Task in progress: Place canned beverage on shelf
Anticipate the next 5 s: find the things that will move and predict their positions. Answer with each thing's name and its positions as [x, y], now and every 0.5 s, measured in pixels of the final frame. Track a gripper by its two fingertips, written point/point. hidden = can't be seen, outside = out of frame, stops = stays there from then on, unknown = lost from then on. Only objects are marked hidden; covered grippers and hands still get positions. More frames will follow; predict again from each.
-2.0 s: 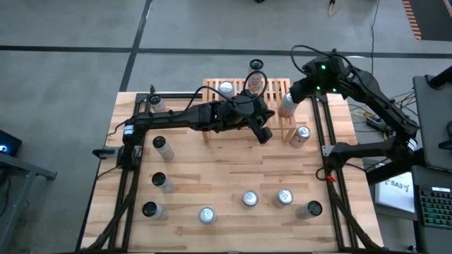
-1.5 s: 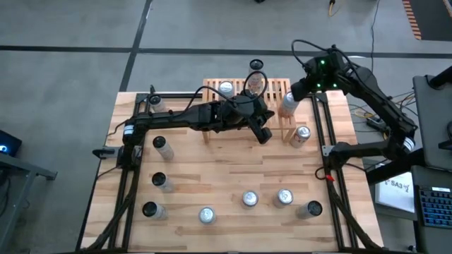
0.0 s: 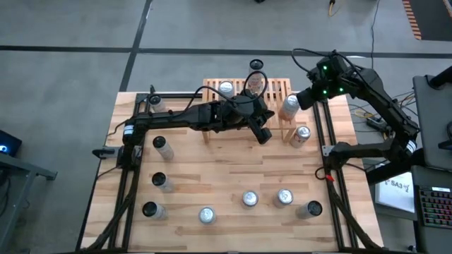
robot's left gripper: [273, 113]/[273, 113] [273, 113]/[273, 113] [273, 113]/[273, 113] [273, 113]/[273, 113] [273, 113]/[273, 113] [273, 113]/[273, 113] [273, 113]/[273, 113] [246, 133]/[246, 133] [206, 133]/[206, 133] [194, 123]/[194, 123] [191, 119]/[191, 119]
robot's right gripper: [300, 98]/[300, 98] [298, 99]/[298, 99] [290, 93]/[290, 93] [288, 99]/[288, 99] [286, 92]/[286, 92] [288, 97]/[288, 97] [288, 94]/[288, 94] [289, 92]/[289, 92] [291, 94]/[291, 94] [306, 97]/[306, 97] [302, 99]/[302, 99]

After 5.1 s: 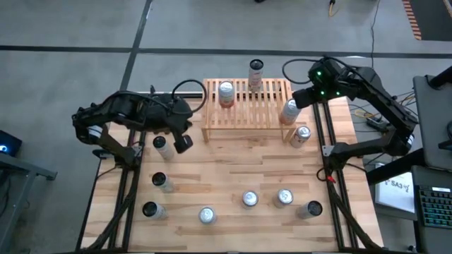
tall silver can with black lid: [163, 147] [163, 147] [163, 147] [163, 147] [163, 147] [163, 147] [164, 147] [167, 145] [177, 133] [189, 102] [207, 102]
robot's left gripper: [191, 126]/[191, 126] [170, 146]/[170, 146] [158, 142]/[159, 142] [156, 138]/[166, 142] [151, 138]/[166, 143] [153, 140]/[166, 145] [154, 140]/[168, 145] [157, 141]/[169, 144] [164, 125]/[175, 128] [173, 94]/[185, 99] [192, 92]/[203, 98]

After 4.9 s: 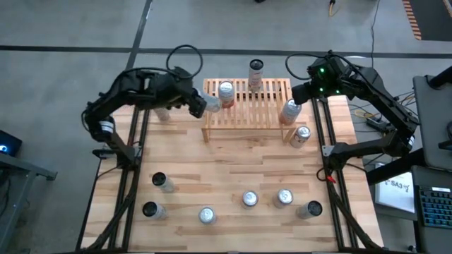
tall silver can with black lid: [206, 100] [213, 109] [214, 109] [216, 110] [217, 110] [218, 109] [219, 109] [219, 109] [218, 112] [219, 115] [219, 120]
robot's left gripper: [190, 91]/[201, 98] [200, 99]/[211, 106] [203, 99]/[214, 106] [202, 99]/[214, 106] [204, 100]/[215, 107] [207, 101]/[218, 109] [206, 102]/[219, 110] [207, 102]/[218, 110] [205, 102]/[215, 109] [207, 106]/[218, 114] [207, 112]/[218, 119]
robot's right gripper: [299, 91]/[299, 91] [299, 91]/[299, 91] [299, 91]/[299, 91] [299, 92]/[299, 92] [299, 92]/[299, 92] [299, 92]/[299, 92] [299, 92]/[299, 92] [301, 87]/[301, 87] [283, 82]/[283, 82] [249, 118]/[249, 118] [232, 124]/[232, 124]

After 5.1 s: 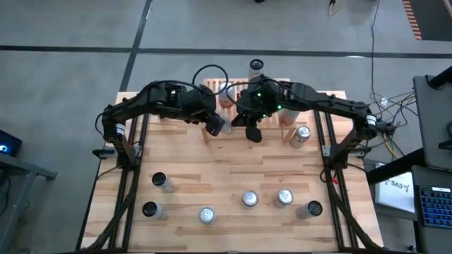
tall silver can with black lid: [219, 121] [217, 122] [217, 123] [219, 121] [226, 114] [235, 105] [239, 107] [238, 109] stops
robot's left gripper: [207, 112]/[217, 119] [204, 113]/[215, 120] [206, 114]/[216, 122] [209, 113]/[219, 120] [207, 105]/[221, 117] [205, 84]/[215, 104] [218, 91]/[227, 111] [226, 97]/[234, 114] [229, 94]/[238, 111] [235, 98]/[244, 112] [236, 99]/[242, 109]
robot's right gripper: [232, 126]/[232, 125] [229, 132]/[228, 121] [221, 136]/[220, 123] [216, 136]/[214, 122] [218, 127]/[217, 115] [229, 114]/[228, 102] [232, 112]/[231, 99] [229, 116]/[229, 104] stops

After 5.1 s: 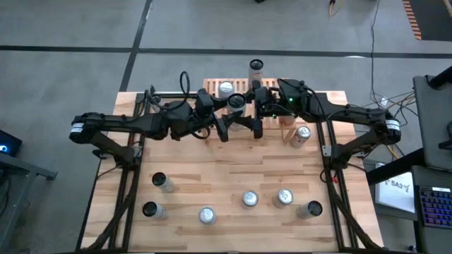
tall silver can with black lid: [236, 111] [213, 104] [211, 102] [209, 99] stops
robot's left gripper: [234, 98]/[241, 108] [211, 93]/[219, 102] [203, 93]/[212, 101] [207, 88]/[215, 96] [205, 86]/[213, 93] [205, 88]/[213, 95] [206, 88]/[216, 97] [204, 86]/[213, 95] [194, 82]/[203, 91] [190, 94]/[195, 100] [205, 117]/[206, 117]
robot's right gripper: [230, 118]/[230, 101] [236, 114]/[237, 98] [236, 114]/[238, 98] [236, 112]/[238, 96] [236, 109]/[239, 93] [236, 108]/[240, 92] [235, 107]/[240, 91] [236, 107]/[240, 91] [236, 102]/[241, 85] [239, 99]/[243, 81] [241, 99]/[244, 87]

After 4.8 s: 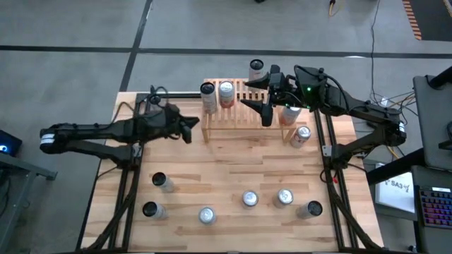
robot's left gripper: [199, 119]/[199, 120] [208, 110]/[208, 110] [211, 106]/[211, 106] [212, 103]/[212, 103] [193, 102]/[193, 102] [195, 90]/[195, 90] [201, 87]/[201, 87] [201, 96]/[201, 96] [205, 133]/[205, 133] [188, 143]/[188, 143] [188, 144]/[188, 144]
robot's right gripper: [241, 100]/[244, 85] [242, 95]/[243, 90] [243, 95]/[243, 95] [243, 95]/[243, 95] [243, 97]/[243, 97] [243, 97]/[243, 97] [243, 97]/[243, 97] [242, 100]/[242, 100] [228, 130]/[228, 129] [242, 212]/[242, 212] [253, 200]/[253, 200]

